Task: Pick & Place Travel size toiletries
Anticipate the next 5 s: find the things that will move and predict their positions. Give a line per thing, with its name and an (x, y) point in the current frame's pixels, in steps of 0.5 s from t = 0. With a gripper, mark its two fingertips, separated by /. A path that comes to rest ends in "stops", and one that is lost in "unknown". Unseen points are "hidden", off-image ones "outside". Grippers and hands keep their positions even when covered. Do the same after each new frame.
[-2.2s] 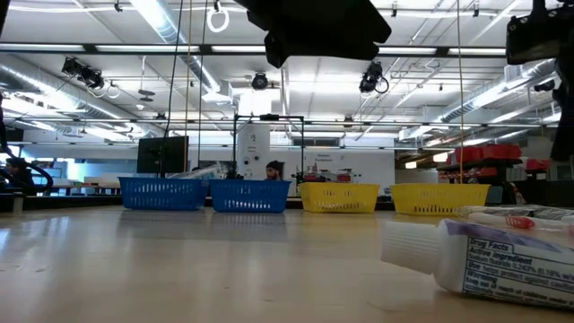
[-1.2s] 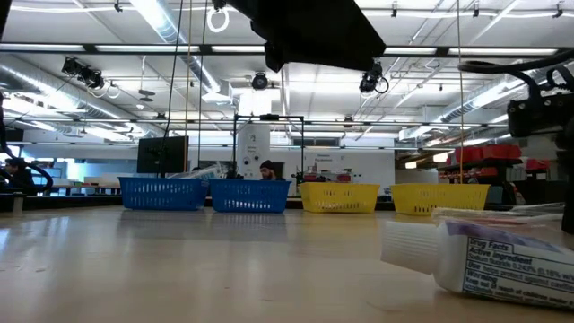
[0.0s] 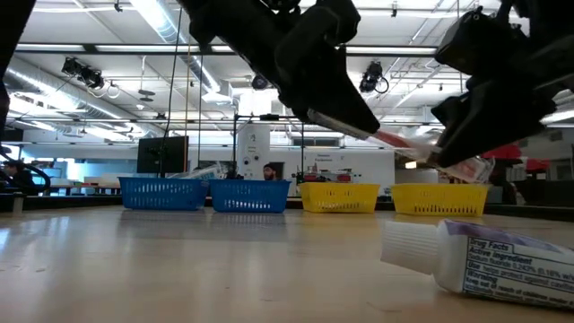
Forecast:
red toothbrush in clear wrapper: (401, 145) (390, 148) (386, 151) (309, 124) (231, 98) (184, 105) (161, 136) (181, 134) (179, 162) (167, 174) (160, 181)
robot's left gripper: (368, 137)/(376, 130) (368, 141)/(372, 137) (363, 146)/(365, 144) (318, 164)/(320, 164) (228, 97)/(230, 98) (186, 107)/(188, 109) (157, 132)/(160, 132) (179, 131)/(181, 132) (175, 161)/(177, 163) (164, 168)/(167, 172) (155, 168)/(161, 175)
robot's right gripper: (437, 164)/(430, 164) (425, 165)/(419, 166) (419, 164)/(411, 165) (422, 171)/(411, 171) (429, 177)/(417, 177) (433, 178)/(421, 181) stops

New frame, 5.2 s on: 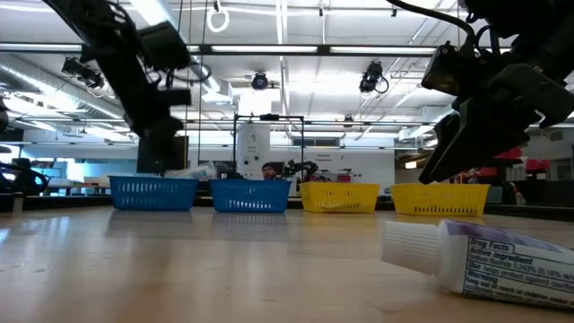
white toothpaste tube: (491, 262) (491, 262) (491, 262) (491, 262) (491, 262) (489, 262) (458, 230) (419, 189) (373, 148) (340, 143) (332, 173)
robot's left gripper: (168, 159)/(174, 164) (231, 94)/(234, 86) (285, 49)/(285, 31) (305, 28)/(303, 5) (296, 53)/(295, 35) (296, 52)/(295, 34) (297, 50)/(295, 31) (280, 23)/(282, 7) (268, 7)/outside (261, 22)/(266, 11) (261, 22)/(267, 10)
robot's right gripper: (434, 178)/(422, 181) (434, 153)/(417, 168) (510, 141)/(467, 166) (560, 149)/(487, 178) outside/(499, 205) outside/(478, 267) (490, 276)/(454, 269) (432, 219)/(418, 216) (370, 141)/(368, 138) (340, 145)/(341, 142) (337, 179)/(339, 177)

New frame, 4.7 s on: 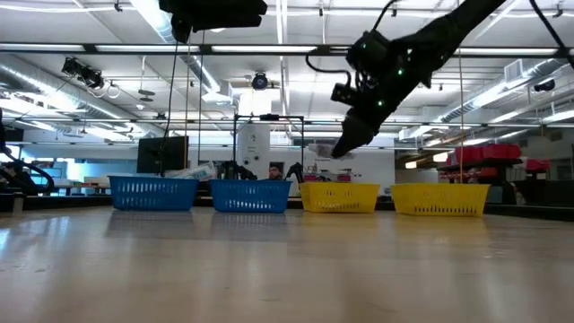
white toothpaste tube: (331, 152) (333, 187) hidden hidden hidden hidden hidden hidden hidden hidden hidden
slim silvery toiletry packet: hidden hidden hidden hidden hidden hidden hidden hidden (374, 100) (315, 84) (303, 82)
robot's left gripper: (261, 22)/(267, 10) (261, 22)/(267, 10) (261, 22)/(267, 10) (261, 22)/(267, 10) (261, 22)/(267, 10) (262, 22)/(268, 10) (262, 22)/(268, 10) (267, 22)/(272, 7) (273, 38)/(280, 19) (286, 70)/(295, 55) (290, 80)/(302, 60)
robot's right gripper: (333, 155)/(335, 153) (338, 187)/(340, 185) (345, 174)/(350, 172) (459, 138)/(454, 147) outside outside outside outside (365, 92)/(366, 91) (320, 104)/(322, 105) (307, 97)/(309, 98)

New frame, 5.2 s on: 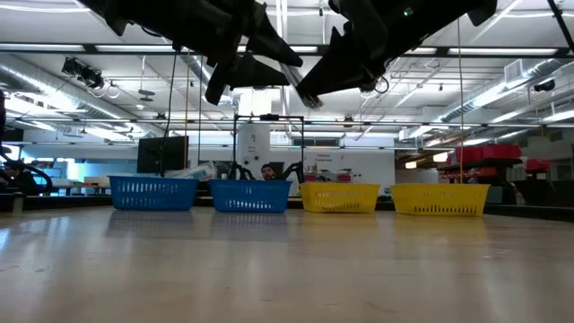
slim silvery toiletry packet: (299, 82) (283, 108) (268, 135) (253, 161) (248, 185) hidden hidden hidden hidden hidden hidden
robot's left gripper: (291, 82)/(302, 64) (295, 78)/(298, 74) (279, 110)/(282, 108) (252, 145)/(255, 145) (248, 170)/(251, 170) (252, 171)/(261, 171) (258, 119)/(266, 114) (241, 104)/(244, 98) (229, 112)/(231, 110) (189, 35)/(186, 24) (161, 49)/(154, 39)
robot's right gripper: (299, 90)/(301, 92) (294, 90)/(297, 92) (302, 105)/(312, 103) (321, 136)/(332, 135) (316, 130)/(328, 132) (319, 134)/(330, 137) (389, 139)/(389, 140) (490, 176)/(490, 176) (479, 174)/(478, 174) (484, 48)/(484, 48) (519, 21)/(518, 21)

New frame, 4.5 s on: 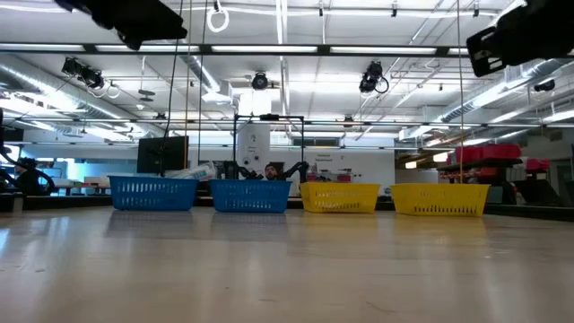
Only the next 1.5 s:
robot's left gripper: (189, 35)/(186, 24) (161, 49)/(154, 39) (151, 47)/(142, 37) (151, 51)/(142, 41)
robot's right gripper: (484, 48)/(484, 48) (519, 21)/(518, 21) (519, 37)/(518, 37) (500, 49)/(499, 50)

